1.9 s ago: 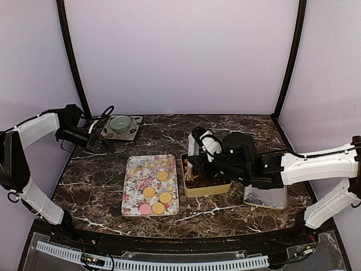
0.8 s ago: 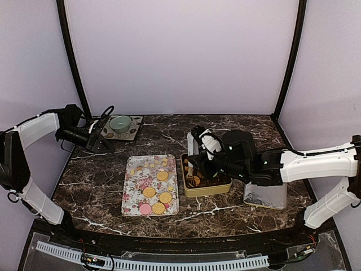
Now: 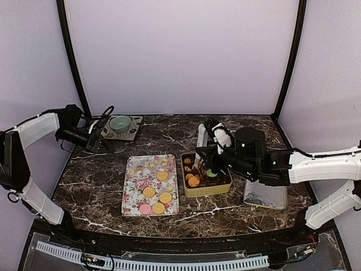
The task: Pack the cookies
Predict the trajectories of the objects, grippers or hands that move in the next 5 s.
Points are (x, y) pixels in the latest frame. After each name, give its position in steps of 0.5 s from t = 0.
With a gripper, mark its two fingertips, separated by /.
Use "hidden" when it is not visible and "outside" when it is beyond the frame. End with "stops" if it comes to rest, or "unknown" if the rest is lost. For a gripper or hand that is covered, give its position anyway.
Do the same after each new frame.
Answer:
white-handled metal tongs: (200, 149) (200, 151) (196, 154) (181, 151) (157, 177) (152, 184) (162, 175) (203, 136) (202, 148) (201, 156) (201, 157)
round yellow sandwich cookie: (159, 208) (159, 208) (159, 208) (159, 208) (159, 205) (159, 203) (168, 196) (198, 161) (202, 172) (204, 180) (205, 181)
robot's right gripper: (196, 149)/(203, 145) (196, 151)/(203, 147) (194, 153)/(199, 150) (184, 148)/(189, 144) (147, 188)/(154, 179) (147, 184)/(153, 178) (154, 176)/(159, 171) (201, 135)/(206, 132) (199, 149)/(203, 145) (198, 157)/(202, 153) (197, 159)/(203, 152)

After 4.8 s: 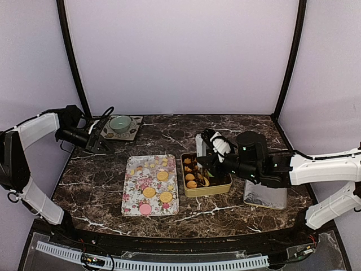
white-handled metal tongs: (201, 159) (202, 155) (204, 152) (205, 151) (201, 150) (200, 147) (198, 143) (173, 149) (148, 148) (142, 148) (135, 150)
robot's right gripper: (197, 159)/(202, 153) (198, 156)/(204, 149) (201, 152)/(205, 147) (201, 151)/(205, 147) (198, 151)/(202, 147) (198, 152)/(201, 149) (195, 141)/(199, 137) (160, 161)/(165, 156) (141, 152)/(147, 147) (140, 144)/(149, 137) (139, 139)/(143, 136)

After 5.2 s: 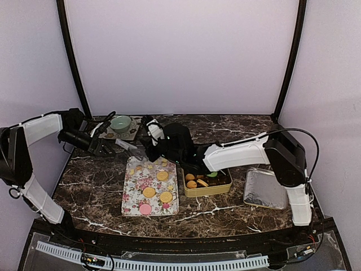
white-handled metal tongs: (131, 150) (128, 148) (127, 148) (127, 148) (127, 148) (127, 148) (127, 149) (125, 152) (129, 145) (139, 117) (138, 103)
robot's left gripper: (109, 155)/(115, 155) (111, 155)/(119, 152) (109, 151)/(117, 150) (107, 154)/(113, 153) (108, 154)/(114, 153) (120, 139)/(125, 142) (127, 146)/(130, 150) (130, 151)/(131, 153) (133, 148)/(133, 148) (140, 114)/(140, 114) (134, 108)/(133, 108)
robot's right gripper: (141, 140)/(144, 138) (151, 144)/(157, 141) (141, 140)/(146, 134) (150, 147)/(153, 142) (152, 151)/(154, 148) (155, 150)/(159, 144) (166, 121)/(172, 117) (170, 130)/(175, 127) (168, 131)/(173, 128) (163, 127)/(170, 125) (149, 112)/(152, 112)

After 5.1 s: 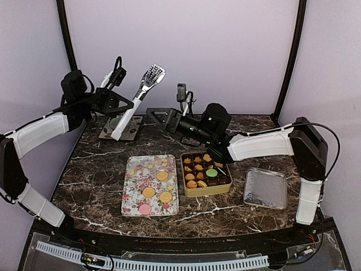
white-handled metal tongs: (138, 102) (142, 100) (147, 106) (155, 116) (160, 161) (159, 167) (159, 162) (161, 148) (160, 108) (159, 82) (159, 85)
robot's left gripper: (134, 107)/(133, 106) (136, 106)/(135, 106) (138, 108)/(137, 107) (135, 99)/(126, 96) (132, 126)/(123, 149) (125, 162)/(118, 174) (130, 162)/(129, 166) (135, 156)/(135, 157) (135, 106)/(135, 106) (135, 95)/(134, 95) (134, 98)/(134, 97)
robot's right gripper: (147, 112)/(150, 112) (141, 99)/(141, 100) (141, 100)/(141, 100) (155, 114)/(155, 114) (160, 162)/(161, 162) (158, 170)/(158, 169) (152, 164)/(152, 163) (160, 146)/(176, 135) (199, 98)/(213, 99) (173, 100)/(180, 99) (164, 84)/(166, 83)

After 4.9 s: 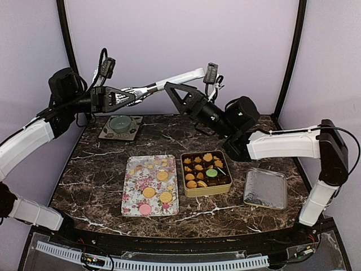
white-handled metal tongs: (159, 85) (158, 84) (157, 94) (160, 102) (156, 126) (147, 154) (140, 159) (129, 154) (130, 154) (138, 147) (143, 142)
robot's left gripper: (135, 98)/(134, 98) (132, 98)/(131, 98) (134, 108)/(132, 110) (133, 114)/(132, 117) (110, 122)/(115, 121) (102, 142)/(111, 141) (100, 142)/(110, 142) (100, 142)/(109, 142) (101, 142)/(110, 142) (105, 143)/(111, 143) (105, 144)/(111, 143)
robot's right gripper: (166, 85)/(168, 84) (164, 82)/(165, 82) (160, 87)/(161, 88) (161, 96)/(163, 96) (152, 128)/(156, 126) (144, 159)/(149, 155) (137, 160)/(145, 155) (125, 153)/(135, 146) (127, 155)/(135, 149) (135, 147)/(144, 142) (139, 140)/(148, 135)

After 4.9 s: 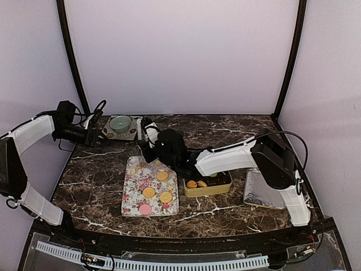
white-handled metal tongs: (140, 143) (148, 138) (153, 137) (152, 142) (152, 139) (155, 124) (155, 139) (154, 145) (154, 145) (165, 130) (199, 137)
small yellow star cookie: (157, 162) (158, 162) (158, 163) (159, 164) (159, 164) (160, 165) (160, 165) (159, 166) (158, 166) (165, 156) (197, 164)
robot's right gripper: (138, 142)/(147, 137) (145, 127)/(154, 123) (150, 135)/(159, 131) (149, 142)/(156, 138) (150, 144)/(154, 142) (152, 123)/(156, 121) (151, 141)/(160, 136) (151, 144)/(160, 139) (151, 144)/(156, 142) (158, 131)/(162, 129) (203, 133)/(208, 131)

